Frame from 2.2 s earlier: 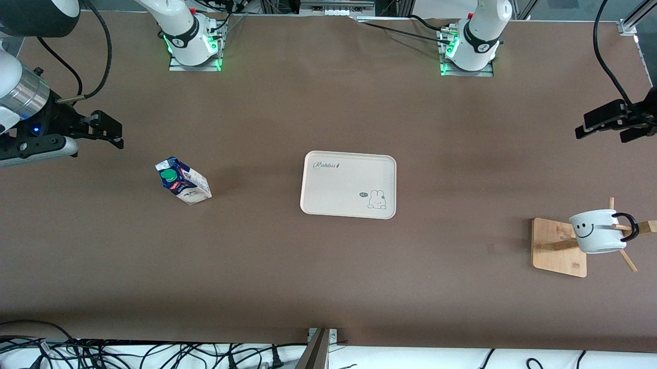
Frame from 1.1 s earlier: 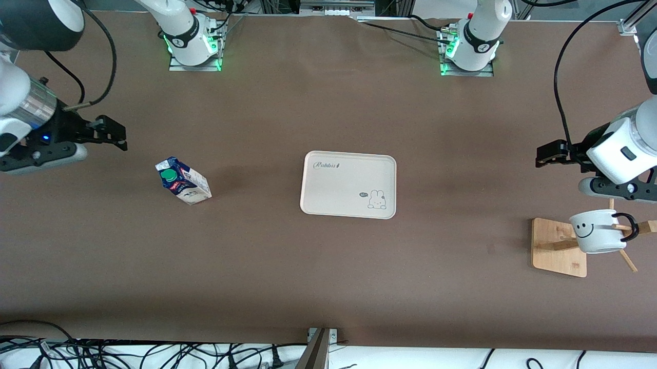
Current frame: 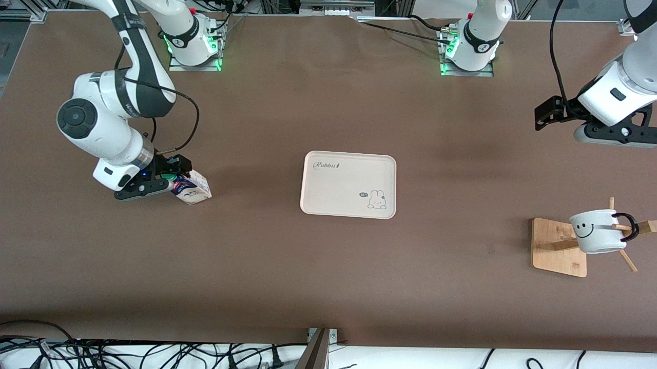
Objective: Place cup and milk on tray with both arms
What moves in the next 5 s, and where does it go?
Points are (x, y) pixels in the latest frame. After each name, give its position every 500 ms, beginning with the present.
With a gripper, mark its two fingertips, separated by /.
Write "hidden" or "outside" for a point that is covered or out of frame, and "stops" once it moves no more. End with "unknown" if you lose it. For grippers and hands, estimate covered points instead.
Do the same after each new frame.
blue and white milk carton: (184, 181) (187, 185) (190, 188) (235, 183) (287, 177) (325, 172) stops
robot's left gripper: (538, 127)/(579, 130) (538, 127)/(579, 130) (539, 127)/(580, 130) (539, 127)/(581, 128) (545, 125)/(586, 126) (548, 131)/(589, 131) (560, 145)/(600, 143) (578, 169)/(617, 165) (575, 197)/(604, 189) (583, 217)/(597, 204) (580, 227)/(586, 217)
robot's right gripper: (157, 182)/(187, 174) (164, 179)/(190, 173) (178, 180)/(186, 178) (232, 168)/(237, 168) (315, 156)/(319, 155) (329, 160)/(334, 160) (317, 162)/(338, 162) (274, 168)/(306, 170) (186, 160)/(223, 161) (109, 140)/(145, 136) (90, 122)/(129, 117)

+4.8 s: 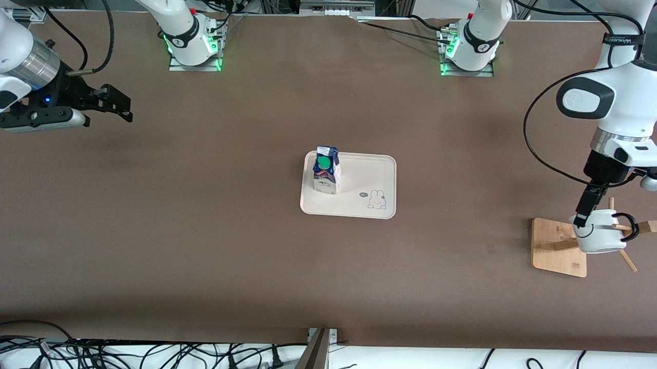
white smiley mug: (601, 231) (602, 232) (601, 231) (599, 233) (579, 227) (528, 214) (475, 210) (442, 207) (410, 203) hidden hidden
robot's left gripper: (579, 225)/(589, 212) (586, 232)/(589, 227) (587, 234)/(588, 233) (588, 236)/(590, 235) (562, 226)/(564, 226) (512, 205)/(514, 205) (455, 196)/(458, 196) (429, 199)/(431, 200) (401, 190)/(403, 190) (381, 183)/(383, 183) (370, 183)/(372, 183)
robot's right gripper: (91, 123)/(129, 119) (88, 124)/(128, 120) (83, 126)/(123, 121) (81, 127)/(121, 123) (80, 127)/(121, 124) (81, 128)/(121, 124) (80, 128)/(121, 125) (80, 128)/(120, 125) (76, 129)/(116, 126) (76, 129)/(116, 126) (71, 129)/(110, 127)

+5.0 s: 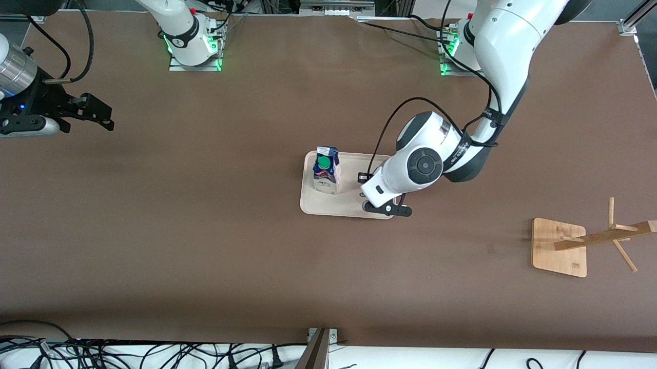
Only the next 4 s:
robot's left gripper: (370, 183)/(372, 183) (367, 191)/(371, 191) (362, 197)/(384, 196) (398, 192)/(429, 190) (467, 180)/(502, 184) (530, 166)/(568, 179) (550, 147)/(593, 160) (574, 146)/(622, 154) (583, 122)/(631, 123)

